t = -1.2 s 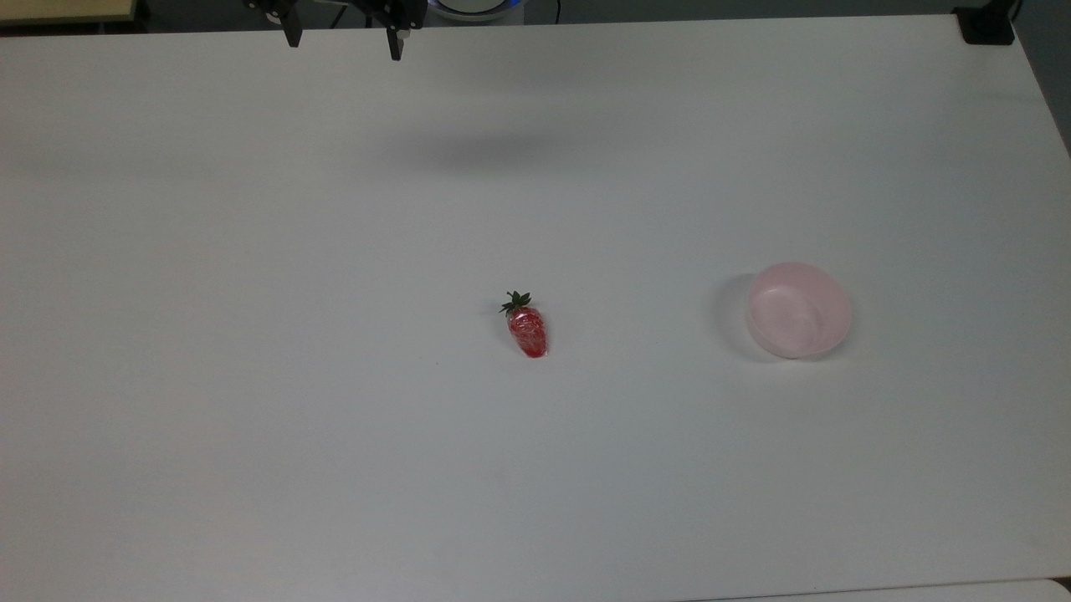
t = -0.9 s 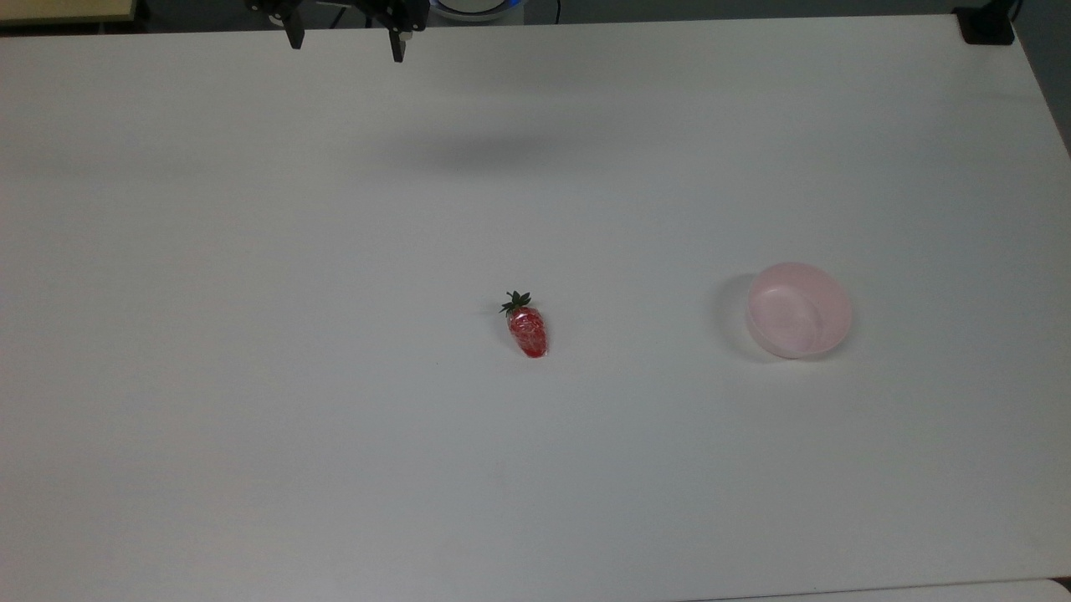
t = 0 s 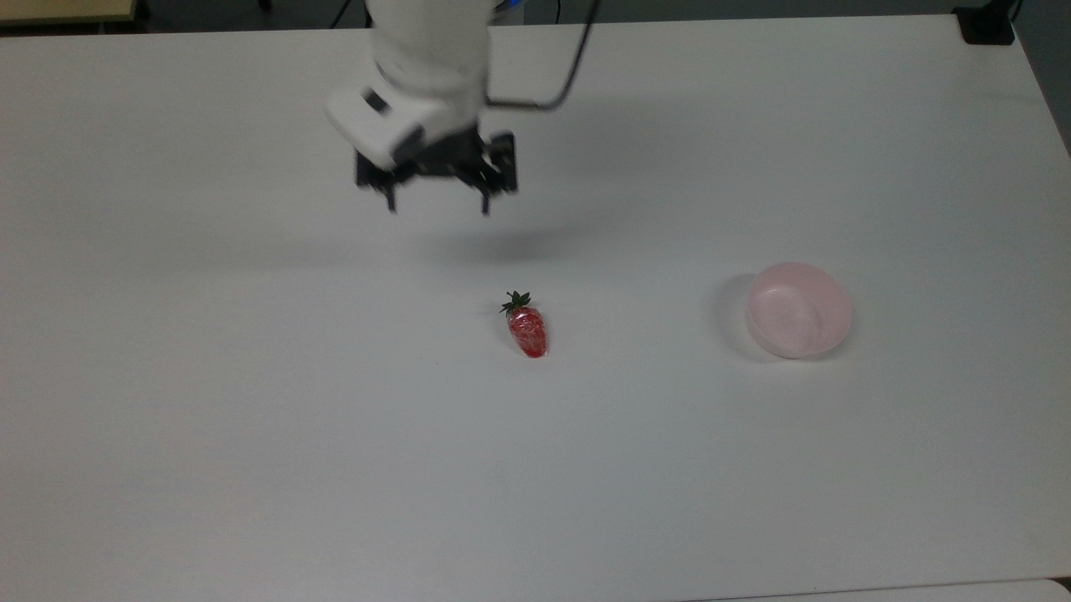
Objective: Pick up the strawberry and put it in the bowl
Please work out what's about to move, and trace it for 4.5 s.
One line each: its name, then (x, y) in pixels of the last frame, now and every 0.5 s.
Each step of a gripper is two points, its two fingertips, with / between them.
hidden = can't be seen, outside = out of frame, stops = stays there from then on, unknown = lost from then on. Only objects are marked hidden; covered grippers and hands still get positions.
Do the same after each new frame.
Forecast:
red strawberry: (525, 326) (525, 326) (525, 326) (527, 330) (559, 327) (705, 294) (784, 306) (800, 311) stops
gripper: (399, 204)/(482, 206) (464, 292)/(534, 291) (498, 310)/(555, 309) (513, 315)/(544, 314) (537, 318)/(569, 316) (681, 288)/(714, 287) (783, 290)/(817, 290) (766, 290)/(844, 290) (581, 205)/(669, 219) (351, 100)/(440, 114)

